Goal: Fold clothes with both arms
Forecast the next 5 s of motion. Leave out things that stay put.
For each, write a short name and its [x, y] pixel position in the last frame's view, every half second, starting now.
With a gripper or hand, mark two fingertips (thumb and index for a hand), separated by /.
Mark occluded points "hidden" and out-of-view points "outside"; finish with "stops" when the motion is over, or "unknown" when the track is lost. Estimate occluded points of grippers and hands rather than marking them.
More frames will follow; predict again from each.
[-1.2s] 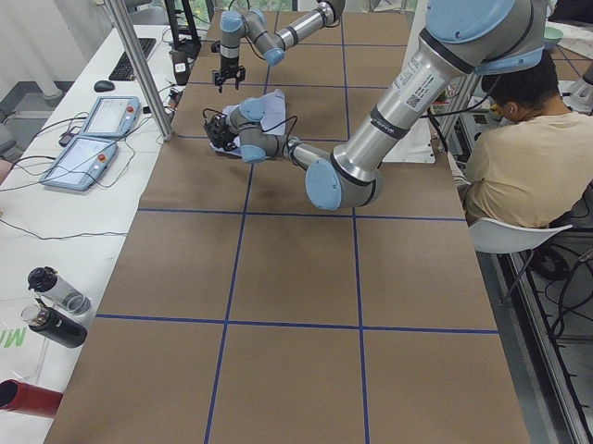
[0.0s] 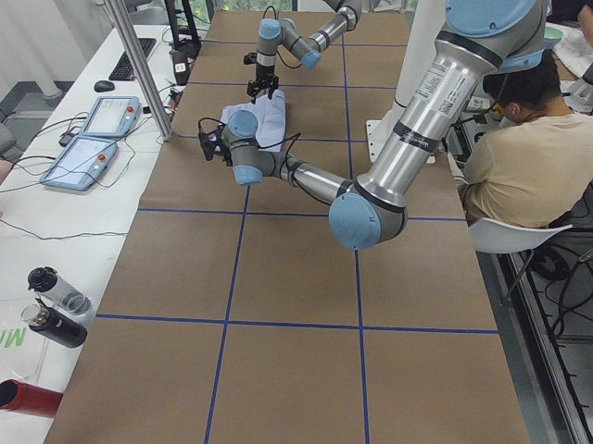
robot's left gripper: [225, 160]/[220, 145] [231, 188]/[231, 172] [240, 228]/[247, 212] [247, 255]/[260, 233] [256, 265]/[269, 239] [259, 266]/[274, 240] [260, 279]/[275, 252] [258, 284]/[274, 257] stops
robot's right gripper: [255, 103]/[270, 99] [266, 94]/[279, 89] [279, 76]/[286, 68] [287, 51]/[289, 42] [297, 33]/[296, 25] [299, 28]/[297, 20] [301, 22]/[299, 14] [301, 19]/[300, 11] stops

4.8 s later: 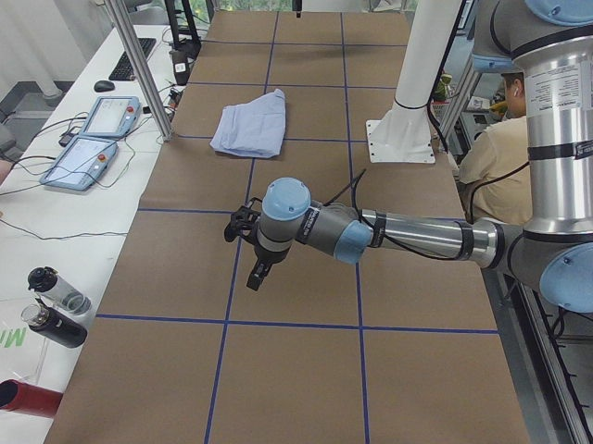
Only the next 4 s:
reacher tool with green handle: hidden hidden hidden hidden hidden [474, 143] [490, 123] [462, 107] [426, 99]
hand on the left: outside outside outside outside outside [498, 143]/[494, 141] [512, 138]/[505, 133] [505, 150]/[498, 144] [493, 164]/[485, 157]
hand on the right: outside outside outside outside outside [506, 145]/[500, 137] outside outside [495, 126]/[501, 117]

